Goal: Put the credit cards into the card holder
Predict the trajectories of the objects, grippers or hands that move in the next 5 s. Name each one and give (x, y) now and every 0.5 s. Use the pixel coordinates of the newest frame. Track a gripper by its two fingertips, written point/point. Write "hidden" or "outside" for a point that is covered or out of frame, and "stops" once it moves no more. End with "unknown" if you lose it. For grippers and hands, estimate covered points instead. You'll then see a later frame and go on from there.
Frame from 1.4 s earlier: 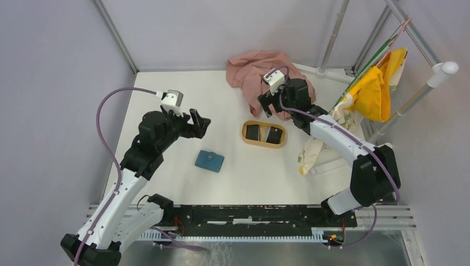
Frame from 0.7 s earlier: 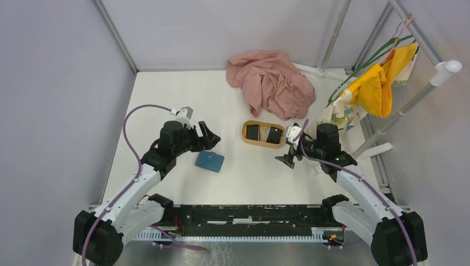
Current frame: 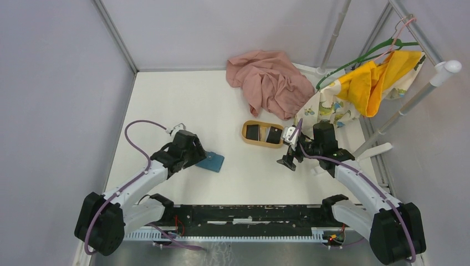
blue card holder: (209, 161) (230, 169) (251, 178) (262, 183) (266, 184) (267, 182) (267, 179) stops
robot's left gripper: (194, 159)/(205, 153) (205, 158)/(207, 157) (241, 172)/(241, 172) (256, 176)/(256, 176) (256, 176)/(256, 176) (256, 173)/(256, 173) (253, 167)/(255, 169) (244, 165)/(256, 169) (240, 173)/(249, 173) (244, 173)/(253, 175) (242, 181)/(253, 181)
robot's right gripper: (277, 160)/(283, 141) (276, 165)/(281, 145) (274, 185)/(269, 164) (267, 186)/(263, 174) (267, 182)/(265, 176) (267, 179)/(267, 179) (267, 174)/(267, 174) (265, 168)/(265, 168) (267, 159)/(267, 159) (274, 163)/(274, 163) (273, 165)/(273, 165)

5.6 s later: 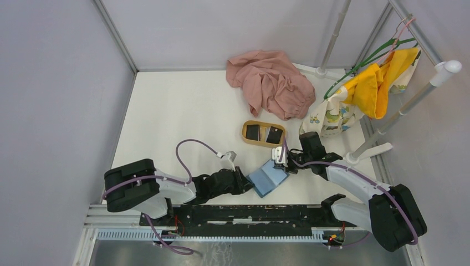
blue card holder: (267, 178) (267, 166) (267, 166) (267, 166) (270, 173) (266, 172) (268, 171) (265, 173) (256, 178) (260, 181) (259, 176)
robot's left gripper: (253, 184)/(254, 184) (254, 167)/(254, 167) (252, 166)/(252, 166) (259, 166)/(259, 166) (253, 172)/(253, 172) (251, 168)/(251, 168) (266, 167)/(266, 167) (265, 170)/(265, 170) (259, 175)/(259, 175) (261, 175)/(261, 175) (245, 169)/(245, 169)
robot's right gripper: (273, 167)/(273, 167) (272, 169)/(271, 156) (269, 164)/(269, 162) (267, 172)/(267, 170) (274, 156)/(275, 151) (273, 168)/(273, 163) (271, 165)/(271, 161) (272, 162)/(272, 156) (269, 174)/(269, 168) stops

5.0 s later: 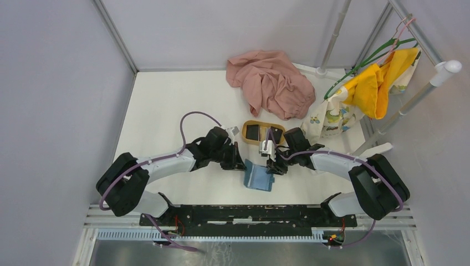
oval wooden tray: (264, 134) (264, 134) (264, 134) (264, 134) (264, 134) (264, 134) (264, 134) (263, 135) (262, 145) (264, 146) (266, 147)
black credit card: (253, 132) (253, 132) (253, 132) (253, 132) (253, 132) (253, 132) (253, 132) (252, 133) (251, 143) (253, 145) (255, 147)
robot's left gripper: (246, 169)/(246, 169) (236, 175)/(236, 175) (240, 172)/(241, 172) (228, 164)/(237, 163) (251, 170)/(252, 170) (245, 152)/(252, 154) (233, 135)/(245, 135) (242, 132)/(243, 132) (239, 144)/(239, 144) (240, 148)/(240, 148) (242, 149)/(243, 149)
robot's right gripper: (266, 172)/(266, 168) (264, 176)/(263, 166) (265, 175)/(265, 166) (266, 175)/(265, 167) (267, 172)/(266, 163) (268, 160)/(270, 145) (256, 129)/(267, 119) (256, 131)/(267, 126) (254, 140)/(263, 139) (254, 141)/(261, 141) (252, 141)/(261, 142)

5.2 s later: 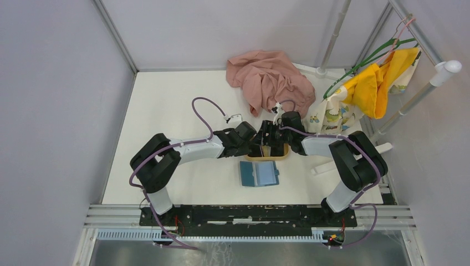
black credit card: (256, 148) (256, 148) (258, 146) (260, 147) (260, 146) (262, 145) (265, 144) (267, 135) (264, 146) (261, 159) (258, 160)
robot's left gripper: (244, 150)/(246, 150) (245, 151)/(247, 150) (247, 149)/(248, 149) (249, 148)/(251, 148) (249, 147)/(253, 146) (247, 143)/(252, 142) (242, 147)/(248, 146) (239, 144)/(246, 147) (242, 153)/(252, 162) (257, 157)/(257, 157) (254, 159)/(254, 159)
robot's right gripper: (252, 141)/(261, 142) (251, 142)/(259, 143) (251, 143)/(254, 143) (254, 145)/(259, 144) (255, 145)/(259, 145) (258, 142)/(261, 143) (263, 140)/(264, 140) (269, 127)/(269, 127) (262, 144)/(262, 144) (258, 155)/(258, 155) (259, 163)/(258, 159)

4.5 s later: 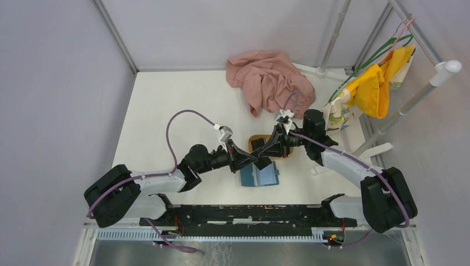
black credit card: (261, 159) (258, 160) (257, 162) (254, 166) (249, 174) (249, 175) (250, 176) (246, 176) stops
robot's left gripper: (257, 157)/(257, 157) (254, 159)/(254, 159) (252, 157)/(253, 158) (250, 162)/(250, 162) (245, 171)/(245, 171) (246, 169)/(246, 169) (247, 169)/(247, 169) (242, 173)/(242, 173) stops
robot's right gripper: (258, 155)/(258, 154) (258, 163)/(258, 161) (258, 163)/(258, 163) (264, 169)/(259, 148) (274, 175)/(271, 169) (278, 176)/(276, 171) (277, 177)/(274, 172) (272, 178)/(269, 173) stops

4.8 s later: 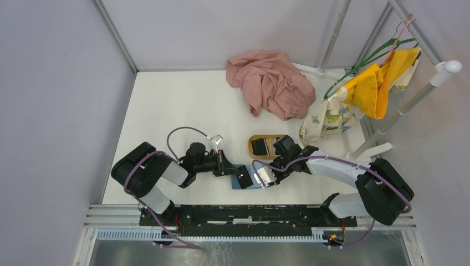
black credit card: (244, 176) (245, 177) (247, 177) (248, 177) (250, 177) (251, 178) (252, 178) hidden hidden hidden (258, 174)
robot's left gripper: (240, 171)/(240, 171) (241, 171)/(241, 171) (243, 172)/(243, 172) (244, 172)/(244, 172) (247, 172)/(247, 172) (248, 172)/(248, 172) (248, 172)/(249, 172) (249, 172)/(250, 172) (249, 172)/(250, 171) (249, 172)/(251, 171) (246, 159)/(249, 159)
robot's right gripper: (270, 178)/(267, 173) (270, 178)/(267, 173) (270, 178)/(267, 173) (270, 178)/(267, 173) (269, 178)/(267, 172) (273, 179)/(267, 167) (249, 181)/(248, 180) (237, 178)/(237, 178) (244, 177)/(244, 176) (252, 175)/(251, 174) (265, 174)/(261, 157)

